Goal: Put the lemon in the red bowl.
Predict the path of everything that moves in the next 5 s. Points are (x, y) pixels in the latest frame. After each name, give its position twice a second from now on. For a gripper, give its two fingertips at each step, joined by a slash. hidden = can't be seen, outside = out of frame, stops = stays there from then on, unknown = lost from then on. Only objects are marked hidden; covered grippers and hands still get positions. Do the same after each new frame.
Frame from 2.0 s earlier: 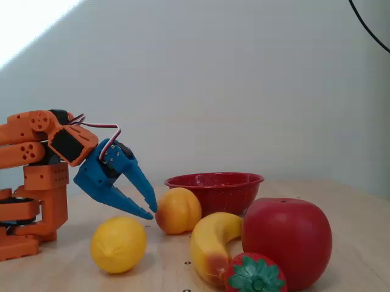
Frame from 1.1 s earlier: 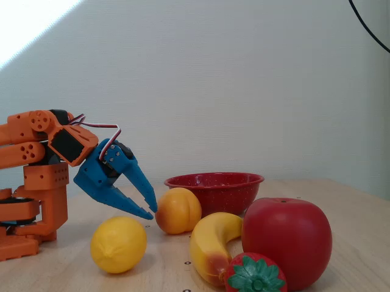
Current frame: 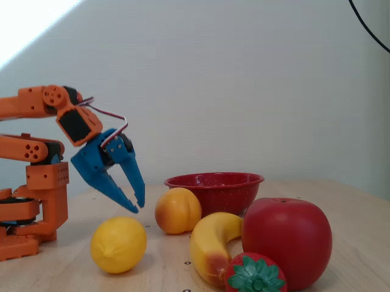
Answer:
blue robot gripper: (136, 212)/(142, 206) (130, 183)/(137, 178) (133, 165)/(169, 161) (99, 184)/(190, 161) (74, 203)/(175, 175) (76, 234)/(180, 198) (72, 245)/(176, 210) (76, 258)/(179, 221) (81, 267)/(185, 231) (83, 268)/(186, 232) (83, 268)/(187, 233)

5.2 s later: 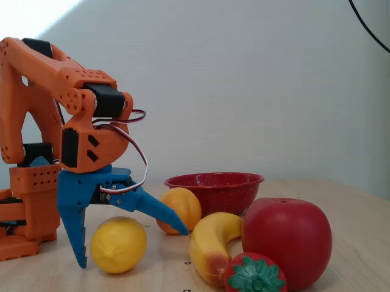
yellow lemon: (118, 245) (118, 245) (118, 245) (118, 245) (137, 197) (156, 149) (177, 129) (197, 133) (210, 158) (229, 192) (229, 192)
blue robot gripper: (83, 268)/(187, 234) (83, 268)/(176, 247) (83, 268)/(164, 256) (91, 262)/(155, 255) (113, 215)/(172, 206) (135, 168)/(190, 157) (161, 149)/(206, 132) (187, 152)/(220, 128) (201, 173)/(225, 146) (199, 187)/(230, 161) (186, 186)/(208, 166)

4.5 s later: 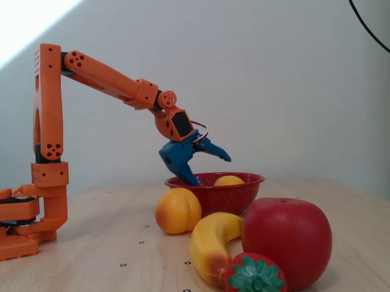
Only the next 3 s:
blue robot gripper: (199, 187)/(230, 161) (186, 186)/(208, 166) (174, 185)/(187, 171) (161, 183)/(165, 176) (160, 194)/(164, 187) (158, 204)/(162, 198) (157, 212)/(161, 206)

